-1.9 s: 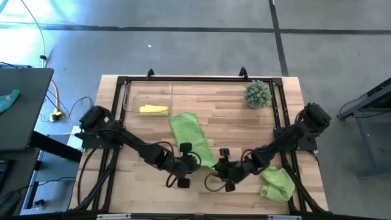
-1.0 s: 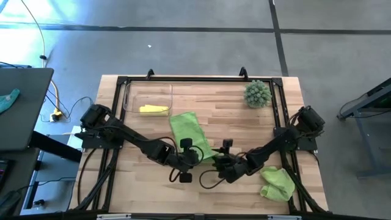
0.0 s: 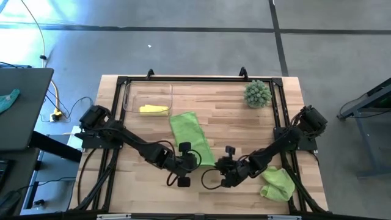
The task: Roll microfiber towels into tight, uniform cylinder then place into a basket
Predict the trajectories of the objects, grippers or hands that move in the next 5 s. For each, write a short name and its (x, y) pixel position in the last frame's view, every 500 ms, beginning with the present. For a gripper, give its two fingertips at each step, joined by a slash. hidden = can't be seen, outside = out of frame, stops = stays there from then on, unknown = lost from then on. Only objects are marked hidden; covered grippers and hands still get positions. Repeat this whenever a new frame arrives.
folded green microfiber towel: (192, 141) (192, 144) (192, 148) (192, 149) (192, 149) (192, 148) (192, 147) (191, 146) (190, 145) (191, 143) (192, 137)
robot's left gripper: (198, 166)/(198, 166) (187, 182)/(187, 182) (184, 187)/(184, 187) (184, 176)/(184, 176) (183, 173)/(183, 175) (182, 172)/(183, 175) (182, 171)/(183, 176) (181, 170)/(181, 175) (177, 162)/(178, 168) (164, 178)/(163, 184) (162, 151)/(163, 157)
robot's right gripper: (214, 167)/(214, 164) (210, 177)/(210, 177) (206, 184)/(206, 184) (204, 173)/(204, 173) (206, 175)/(205, 171) (206, 177)/(205, 173) (203, 181)/(202, 176) (201, 181)/(200, 174) (201, 179)/(200, 172) (197, 174)/(198, 167) (194, 162)/(195, 156)

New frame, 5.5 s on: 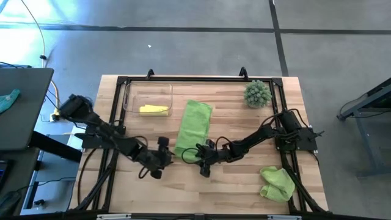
folded green microfiber towel: (193, 131) (193, 131) (193, 130) (192, 130) (192, 135) (191, 141) (190, 136) (190, 133) (190, 130) stops
robot's left gripper: (175, 155)/(174, 162) (178, 150)/(177, 156) (177, 153)/(177, 155) (178, 157)/(178, 159) (177, 165)/(177, 166) (179, 162)/(179, 164) (175, 160)/(174, 162) (177, 160)/(176, 166) (181, 152)/(181, 160) (184, 155)/(183, 162) (185, 153)/(185, 159)
robot's right gripper: (194, 162)/(196, 156) (194, 162)/(196, 156) (197, 163)/(197, 156) (201, 160)/(201, 157) (200, 168)/(200, 168) (199, 169)/(199, 169) (198, 163)/(198, 163) (196, 158)/(196, 158) (199, 154)/(199, 154) (200, 152)/(200, 152) (203, 153)/(203, 153)

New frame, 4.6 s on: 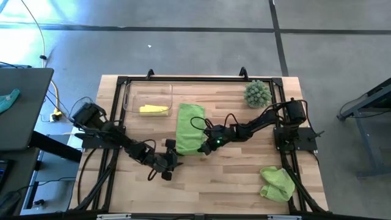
robot's right gripper: (200, 152)/(200, 152) (202, 153)/(202, 153) (199, 155)/(200, 153) (202, 157)/(201, 151) (197, 159)/(197, 153) (201, 158)/(201, 151) (209, 155)/(210, 147) (200, 156)/(200, 148) (205, 153)/(206, 146) (199, 159)/(199, 151) (199, 158)/(199, 150)

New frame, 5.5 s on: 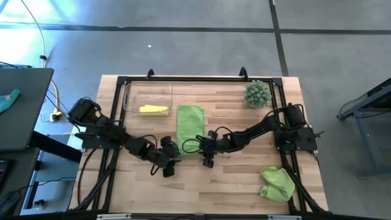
robot's left gripper: (180, 155)/(181, 161) (180, 154)/(181, 161) (182, 152)/(182, 158) (182, 154)/(183, 158) (181, 159)/(182, 160) (178, 156)/(178, 156) (178, 157)/(178, 157) (179, 155)/(179, 156) (176, 152)/(177, 155) (171, 150)/(172, 155) (175, 154)/(174, 160)
robot's right gripper: (201, 154)/(202, 151) (200, 159)/(200, 159) (200, 155)/(200, 155) (201, 155)/(201, 155) (204, 155)/(204, 151) (200, 163)/(198, 158) (198, 158)/(197, 154) (198, 157)/(197, 151) (199, 157)/(199, 150) (198, 157)/(198, 151) (196, 158)/(196, 151)

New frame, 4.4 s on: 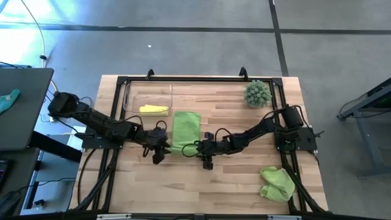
folded green microfiber towel: (186, 133) (185, 133) (185, 133) (185, 133) (184, 137) (187, 144) (188, 147) stops
robot's left gripper: (170, 148)/(171, 153) (176, 153)/(175, 159) (175, 149)/(175, 156) (174, 148)/(175, 155) (176, 157)/(177, 161) (177, 161)/(177, 165) (177, 163)/(175, 170) (177, 160)/(176, 169) (177, 157)/(176, 165) (175, 157)/(174, 166) (178, 160)/(176, 168)
robot's right gripper: (198, 157)/(199, 151) (196, 158)/(196, 151) (196, 158)/(196, 151) (196, 158)/(196, 151) (197, 156)/(197, 152) (199, 167)/(199, 167) stops

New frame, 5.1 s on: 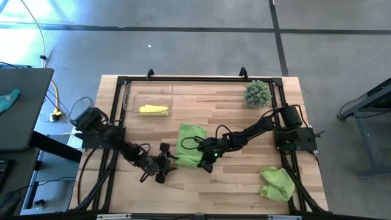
folded green microfiber towel: (189, 147) (191, 151) (192, 152) (192, 151) (192, 151) (191, 151) (191, 150) (189, 153) (188, 158) stops
robot's left gripper: (179, 159)/(177, 167) (181, 163)/(181, 165) (181, 168)/(181, 169) (182, 167)/(182, 168) (182, 167)/(182, 168) (182, 166)/(182, 167) (182, 167)/(182, 168) (174, 160)/(173, 165) (180, 167)/(178, 174) (182, 172)/(180, 180) (182, 172)/(183, 175)
robot's right gripper: (199, 166)/(199, 166) (200, 168)/(201, 166) (202, 171)/(201, 167) (200, 178)/(199, 172) (200, 172)/(199, 164) (201, 174)/(200, 166) (200, 169)/(201, 162) (201, 169)/(201, 168) (199, 175)/(199, 174) (198, 174)/(198, 173) (201, 177)/(201, 174)

